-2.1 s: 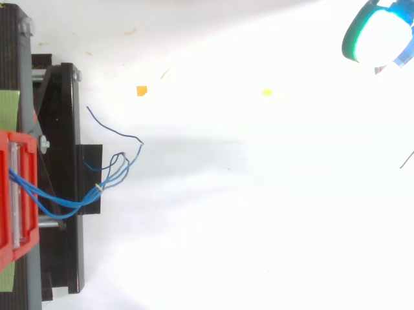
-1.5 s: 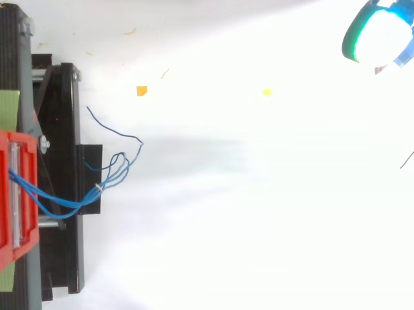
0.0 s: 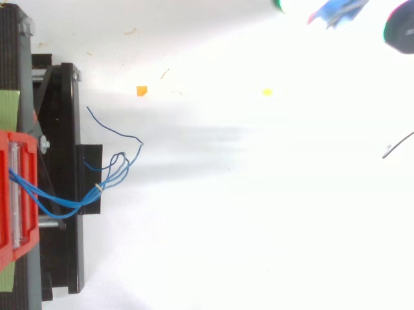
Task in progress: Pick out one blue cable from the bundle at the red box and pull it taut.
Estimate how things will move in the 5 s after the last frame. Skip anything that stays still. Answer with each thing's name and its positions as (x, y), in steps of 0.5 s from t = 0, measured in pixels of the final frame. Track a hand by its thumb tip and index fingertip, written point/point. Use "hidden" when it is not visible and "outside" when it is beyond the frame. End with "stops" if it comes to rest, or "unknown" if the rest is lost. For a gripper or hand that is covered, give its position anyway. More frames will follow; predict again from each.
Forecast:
robot hand: (383, 37)/(291, 15) (250, 62)/(202, 42) (242, 76)/(186, 44) (207, 93)/(160, 65) (173, 108)/(131, 86) (154, 129)/(108, 108) (155, 160)/(101, 132) (149, 194)/(89, 158) (132, 211)/(72, 174) (117, 223)/(58, 191) (117, 238)/(59, 201)

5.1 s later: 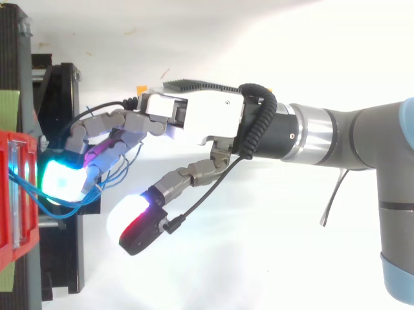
blue cable: (103, 183) (103, 183) (103, 183) (104, 184) (106, 187) (108, 194) (110, 198) (109, 194) (107, 189) (105, 184) (105, 181)
blue cable: (89, 196) (89, 196) (89, 197) (90, 198) (91, 201) (93, 207) (95, 210) (95, 208) (94, 206) (93, 203) (92, 200)
blue cable: (92, 191) (92, 191) (92, 192) (93, 192) (95, 196) (98, 202) (100, 206) (99, 204) (98, 201) (96, 198) (96, 194)
robot hand: (117, 242)/(59, 203) (115, 240)/(66, 208) (116, 237)/(70, 208) (116, 234)/(74, 210) (114, 238)/(77, 219) (114, 238)/(83, 232) (112, 236)/(91, 236) (108, 229)/(90, 234) (104, 221)/(88, 230) (100, 213)/(86, 226) (100, 209)/(87, 220)

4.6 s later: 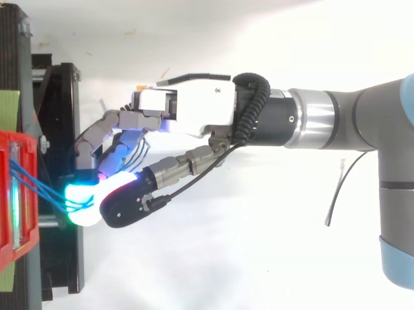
blue cable: (105, 183) (105, 180) (109, 173) (113, 167) (116, 174) (121, 182) (128, 186) (130, 189) stops
blue cable: (92, 203) (92, 200) (97, 195) (100, 191) (102, 199) (106, 207) (114, 210) (117, 207) (120, 203) (121, 200) (121, 199)
blue cable: (96, 197) (96, 194) (100, 188) (103, 184) (106, 188) (111, 193) (118, 195) (121, 197) (124, 198) stops
robot hand: (100, 212)/(86, 225) (100, 209)/(87, 219) (105, 204)/(93, 210) (107, 201)/(97, 203) (113, 207)/(102, 203) (123, 212)/(111, 204) (139, 212)/(123, 199) (147, 215)/(128, 198) (153, 217)/(131, 197) (151, 212)/(132, 197) (143, 203)/(133, 196)

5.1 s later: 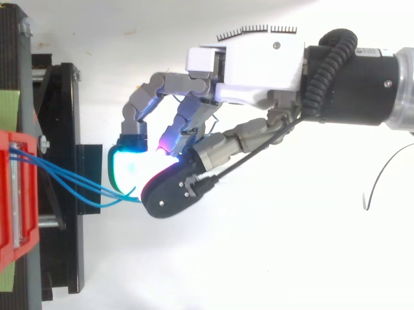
blue cable: (133, 190) (133, 192) (133, 194) (135, 195) (137, 196) (141, 195) (141, 193) (141, 191) (141, 190) (143, 191) (144, 192)
blue cable: (121, 198) (121, 199) (122, 200) (122, 202) (122, 204) (116, 210) (119, 207) (121, 204) (122, 202) (124, 202) (127, 203)
robot hand: (142, 201)/(133, 196) (141, 200)/(135, 195) (140, 199)/(136, 195) (148, 205)/(140, 195) (157, 211)/(143, 195) (165, 217)/(144, 196) (155, 211)/(141, 195) (152, 205)/(143, 194) (151, 200)/(147, 194) (152, 198)/(150, 194) (153, 196)/(152, 195)

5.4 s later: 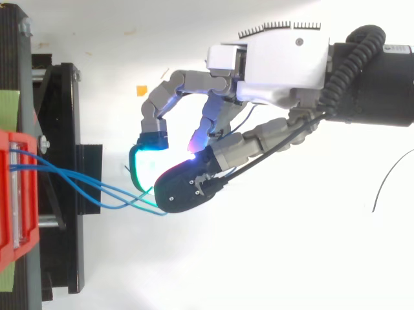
blue cable: (146, 192) (146, 192) (153, 186) (162, 190) (175, 188) (175, 190) (170, 194) (165, 199) stops
blue cable: (129, 203) (128, 205) (137, 196) (134, 194) (143, 183) (144, 182) (141, 187) (138, 191) stops
blue cable: (135, 197) (134, 200) (143, 185) (142, 185) (150, 178) (151, 179) (147, 184) (144, 189) stops
robot hand: (153, 195)/(155, 195) (149, 199)/(149, 198) (162, 191)/(162, 189) (173, 192)/(174, 192) (201, 183)/(195, 183) (205, 184)/(196, 183) (200, 191)/(189, 187) (195, 198)/(182, 191) stops

